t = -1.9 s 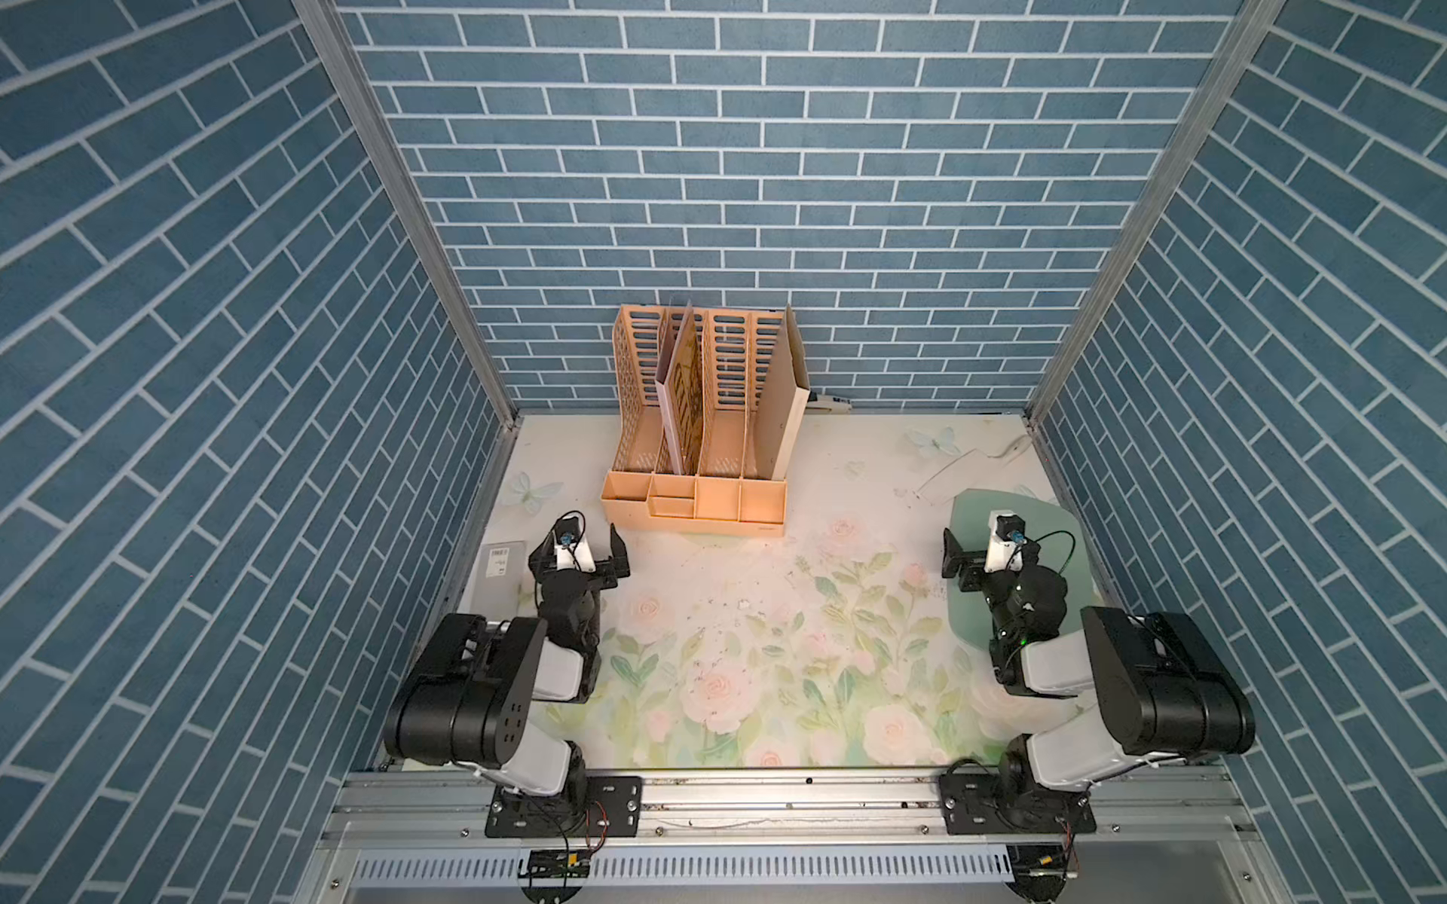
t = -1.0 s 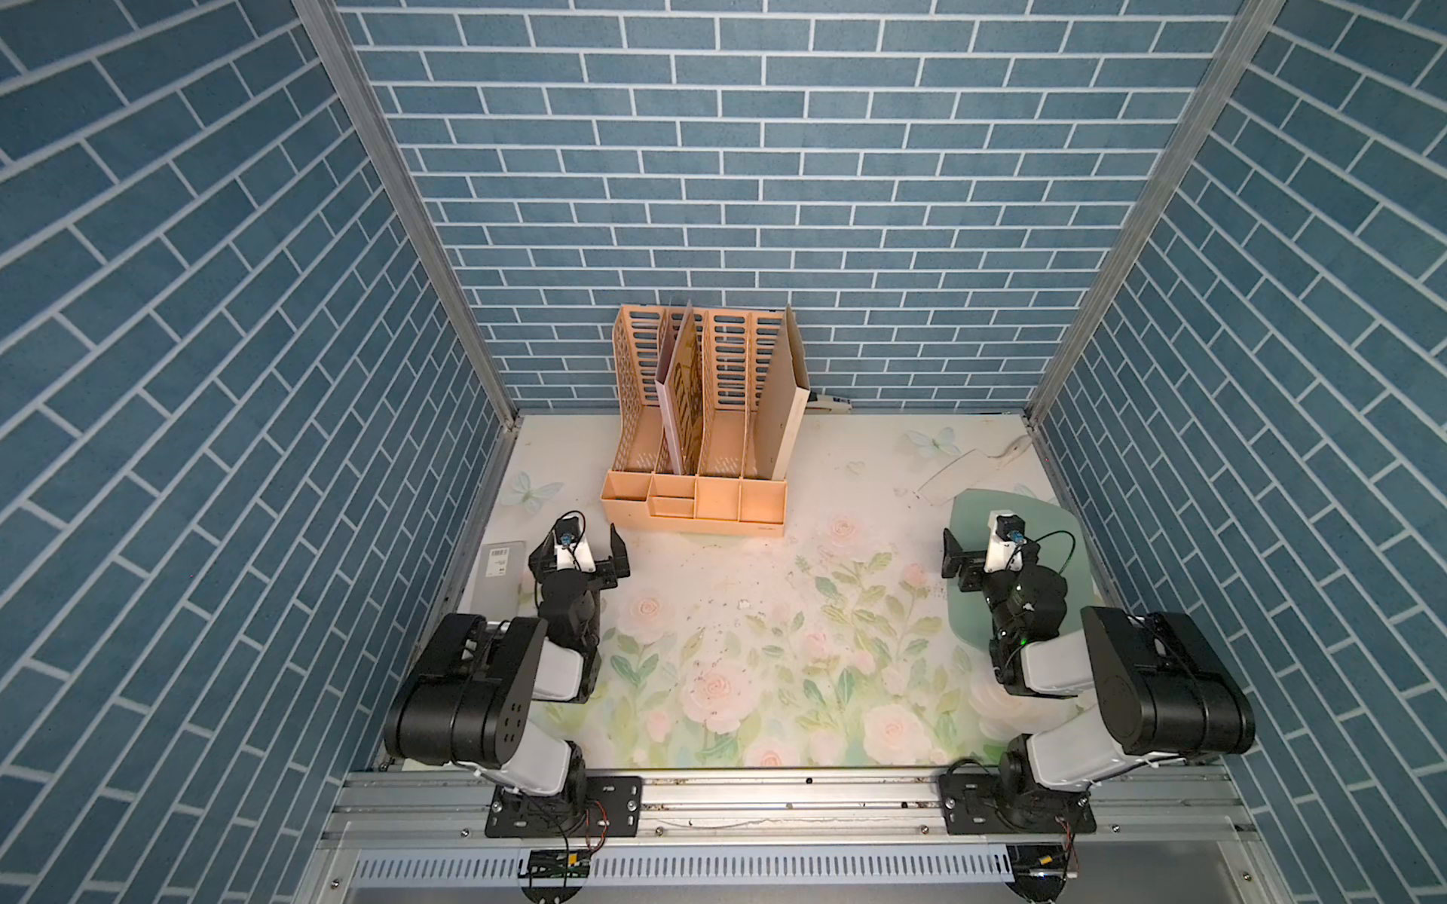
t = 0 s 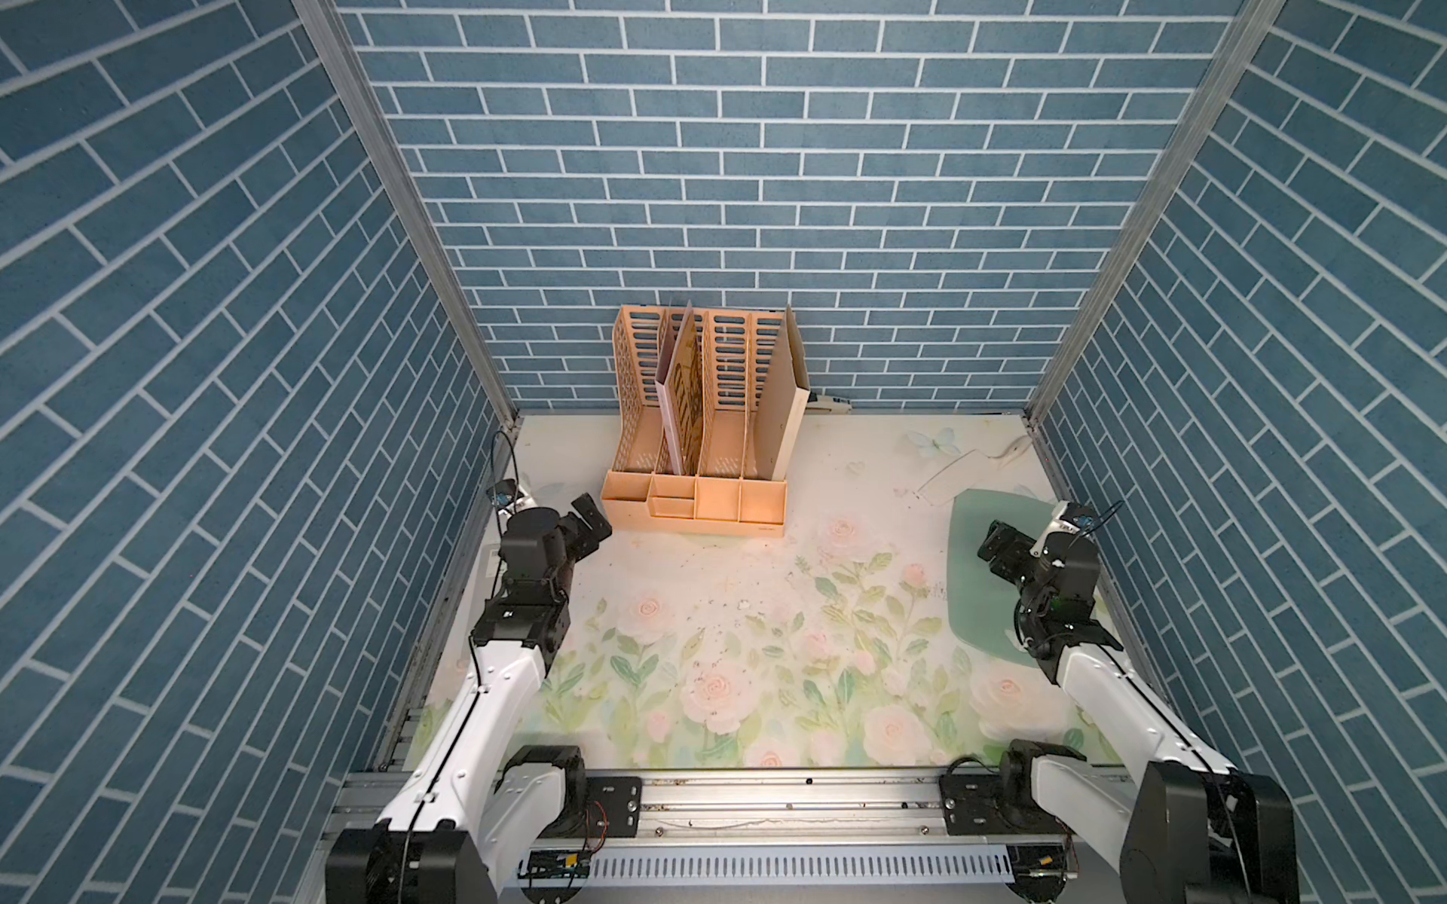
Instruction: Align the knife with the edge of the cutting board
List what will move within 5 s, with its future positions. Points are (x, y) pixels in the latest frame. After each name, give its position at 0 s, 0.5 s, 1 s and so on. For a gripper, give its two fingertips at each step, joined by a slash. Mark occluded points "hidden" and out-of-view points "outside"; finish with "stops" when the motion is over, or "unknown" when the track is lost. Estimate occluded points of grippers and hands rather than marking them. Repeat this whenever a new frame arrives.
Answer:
green cutting board: (1020, 576) (1020, 576) (1021, 573) (1014, 571) (972, 578) (873, 592) (837, 603) (833, 606) (809, 607) (774, 611) (756, 614)
robot's left gripper: (536, 528)/(588, 496) (545, 542)/(602, 519) (558, 548)/(613, 526) (553, 548)/(609, 526) (544, 549)/(601, 525) (545, 551)/(602, 527) (552, 552)/(609, 530) (629, 589)/(678, 574) (666, 651)/(717, 639) (647, 648)/(699, 629) (642, 641)/(693, 621)
robot's right gripper: (996, 523)/(1041, 548) (983, 588)/(1021, 625) (988, 591)/(1031, 634) (971, 595)/(1016, 635) (894, 594)/(940, 623) (733, 600)/(783, 612) (728, 607)/(778, 611) (880, 566)/(928, 582) (887, 582)/(928, 597) (835, 618)/(872, 628) (825, 630)/(861, 640)

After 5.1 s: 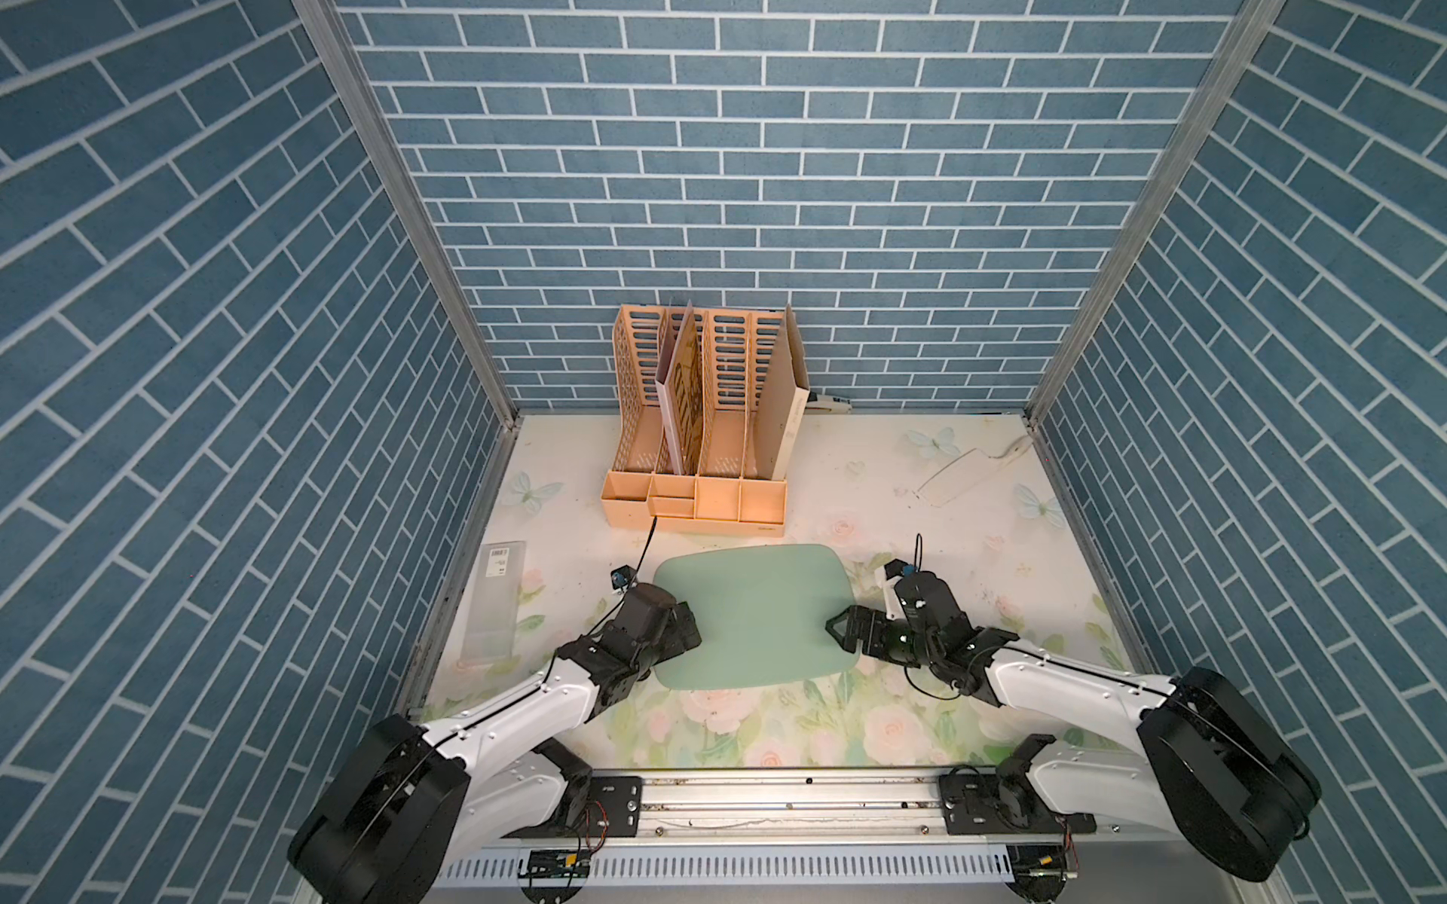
robot's left gripper: (642, 638)/(692, 618) (638, 623)/(685, 604) (639, 620)/(684, 604) (642, 622)/(685, 607) (655, 615)/(697, 601) (660, 610)/(701, 596) (658, 612)/(706, 597) (660, 602)/(709, 588) (658, 594)/(708, 579) (653, 571)/(705, 555) (620, 551)/(679, 541)
robot's right gripper: (829, 625)/(867, 636) (833, 582)/(874, 596) (808, 613)/(846, 621) (810, 616)/(849, 626) (817, 607)/(859, 618) (820, 591)/(862, 604) (819, 590)/(862, 603) (820, 589)/(863, 604) (821, 593)/(864, 607) (854, 577)/(898, 595) (923, 491)/(965, 519)

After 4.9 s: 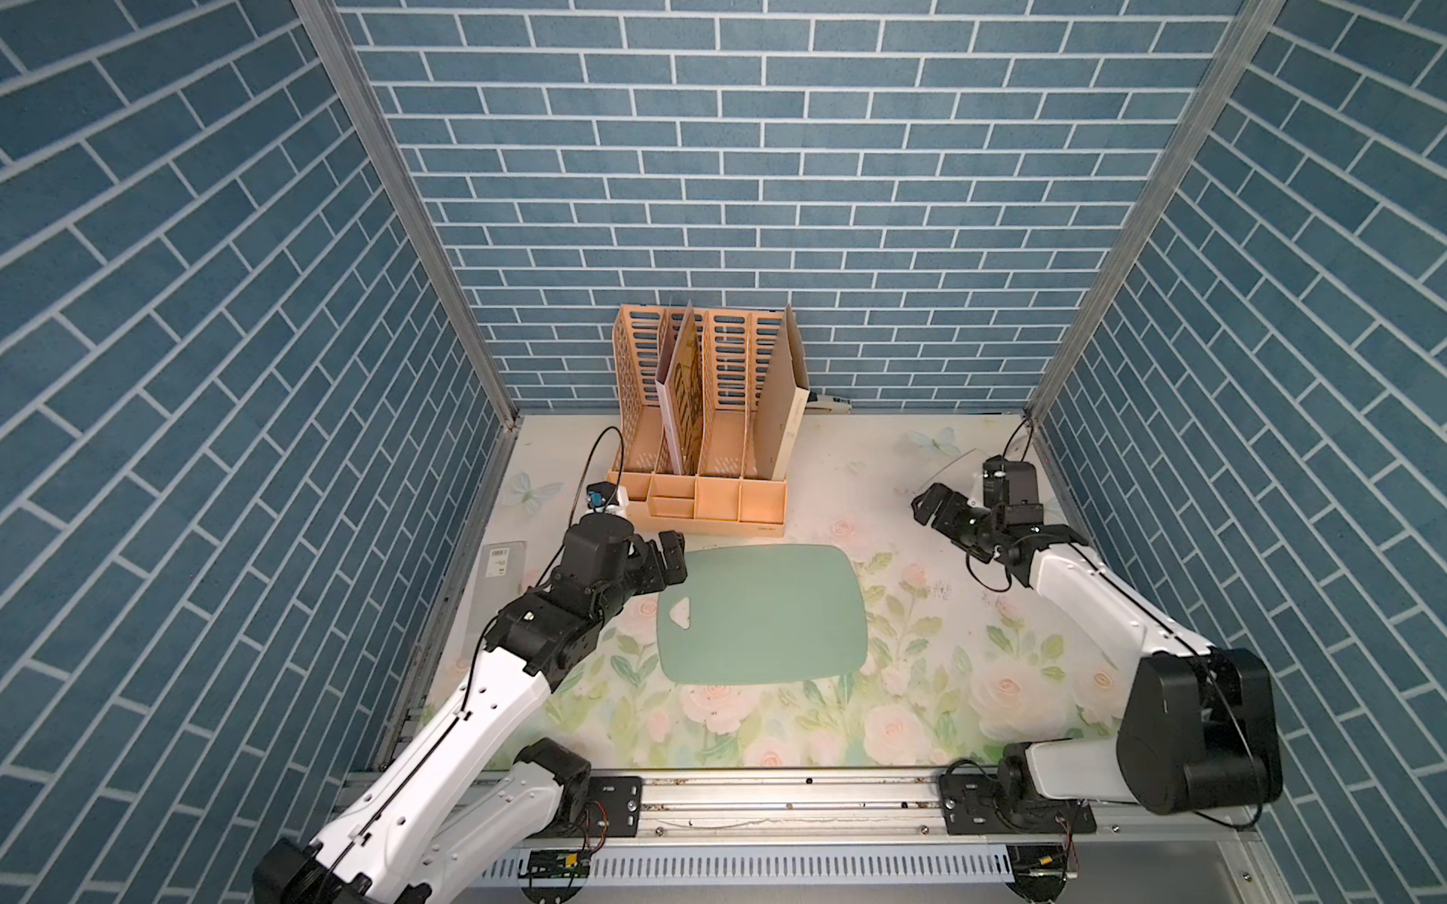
white cleaver knife: (968, 472) (968, 472) (968, 472) (968, 472) (968, 472) (965, 475) (959, 481) (959, 490) (943, 517) (907, 545) (906, 547)
robot's left gripper: (624, 549)/(682, 539) (618, 560)/(678, 553) (617, 558)/(677, 551) (618, 560)/(678, 553) (618, 560)/(678, 553) (618, 560)/(678, 553) (618, 560)/(678, 553) (618, 560)/(678, 553) (679, 573)/(724, 574) (787, 599)/(824, 607) (832, 582)/(868, 593)
robot's right gripper: (916, 502)/(957, 529) (981, 454)/(1016, 486) (1000, 446)/(1027, 475) (1002, 451)/(1025, 475) (1004, 458)/(1016, 471) (1004, 461)/(1010, 468) (995, 472)/(1001, 479) (998, 479)/(1003, 487) (982, 506)/(985, 514) (946, 531)/(948, 540) (951, 533)/(951, 542)

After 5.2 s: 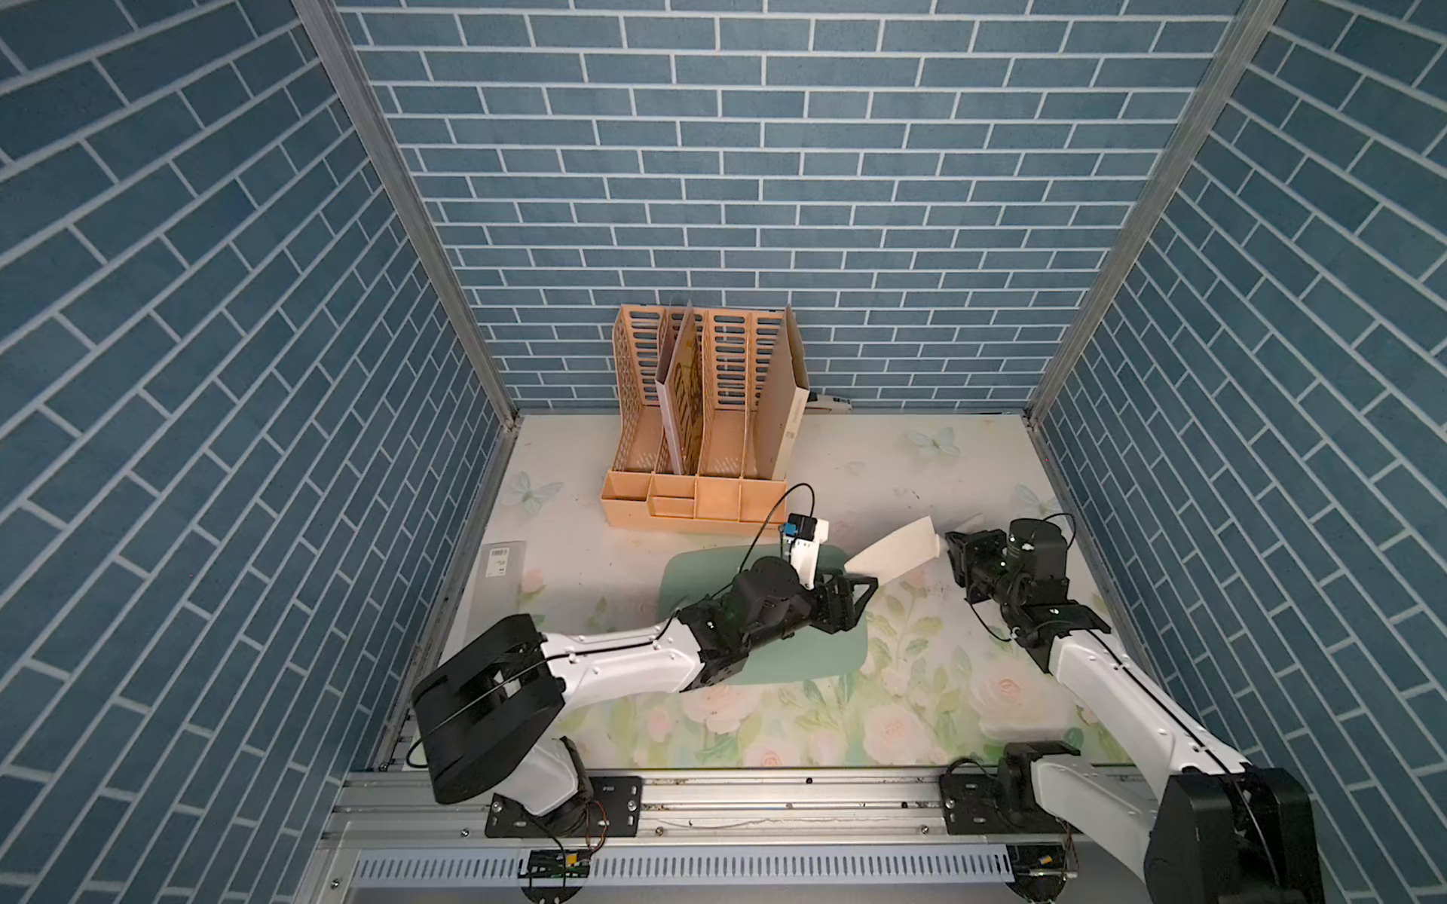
white cleaver knife: (907, 547) (905, 549) (900, 549) (889, 549) (807, 512) (800, 559) (812, 575) (813, 576) (819, 566) (856, 566) (871, 599)
robot's left gripper: (843, 574)/(876, 583) (859, 575)/(877, 581) (854, 588)/(862, 589) (853, 584)/(854, 584) (749, 516)/(750, 516) (746, 568)/(747, 568) (753, 573)/(754, 573) (755, 574)/(755, 574) (742, 566)/(764, 572) (607, 524)/(662, 511) (583, 556)/(641, 541)
robot's right gripper: (948, 535)/(949, 545) (944, 537)/(945, 546) (941, 537)/(942, 546) (930, 523)/(935, 551) (915, 511)/(945, 504) (850, 608)/(864, 560) (851, 616)/(856, 585) (851, 604)/(855, 586) (850, 603)/(853, 589) (872, 587)/(883, 582) (852, 678)/(866, 678)

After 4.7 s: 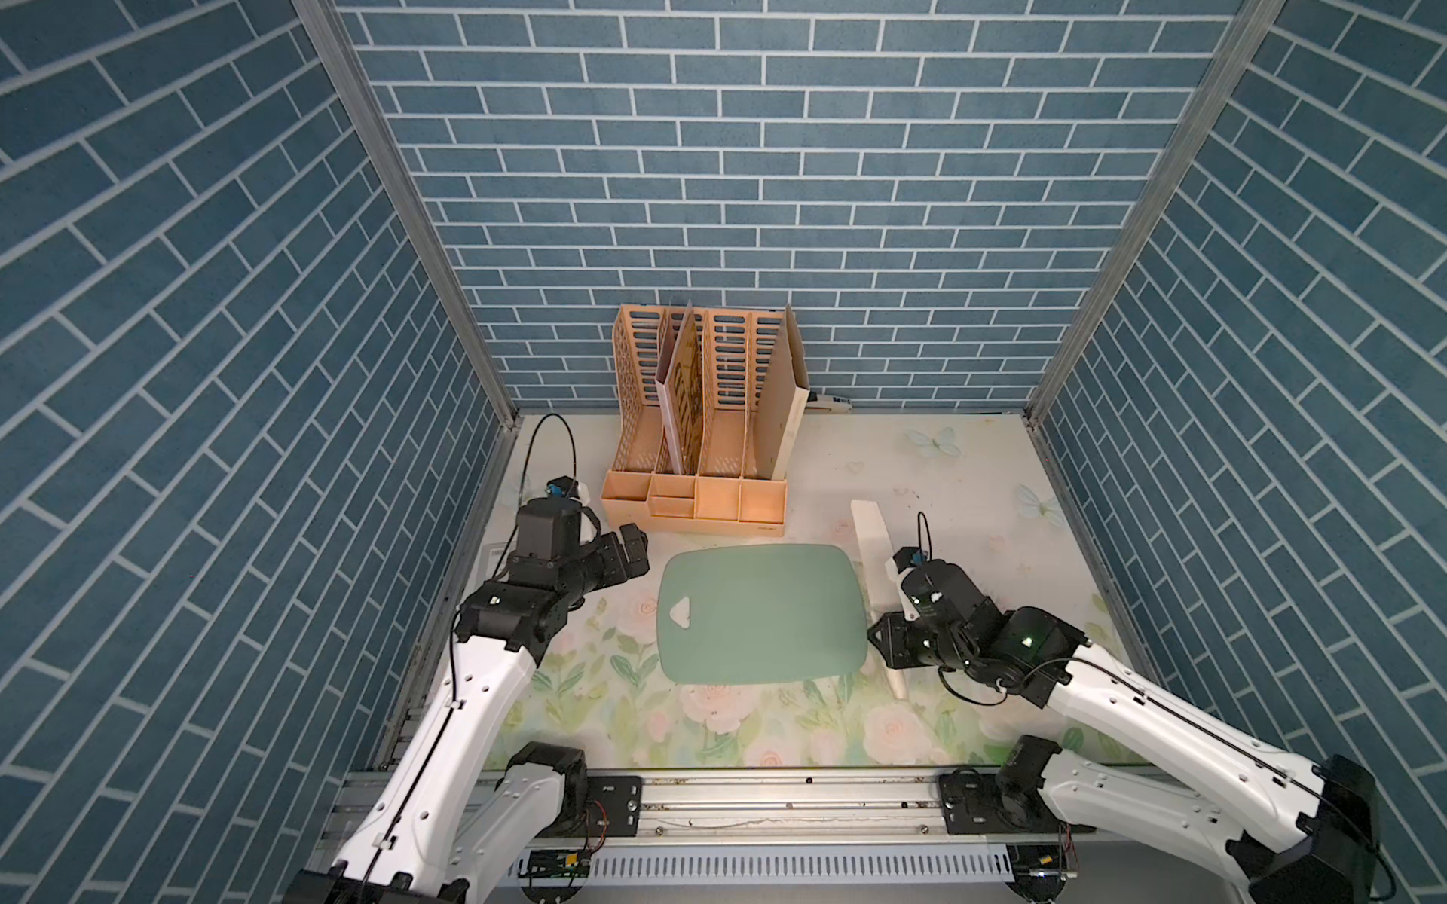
white cleaver knife: (877, 583) (865, 612) (855, 639) (852, 641) stops
robot's right gripper: (870, 634)/(882, 633) (843, 689)/(856, 689) (839, 686)/(853, 687) (843, 690)/(857, 691) (828, 690)/(842, 690) stops

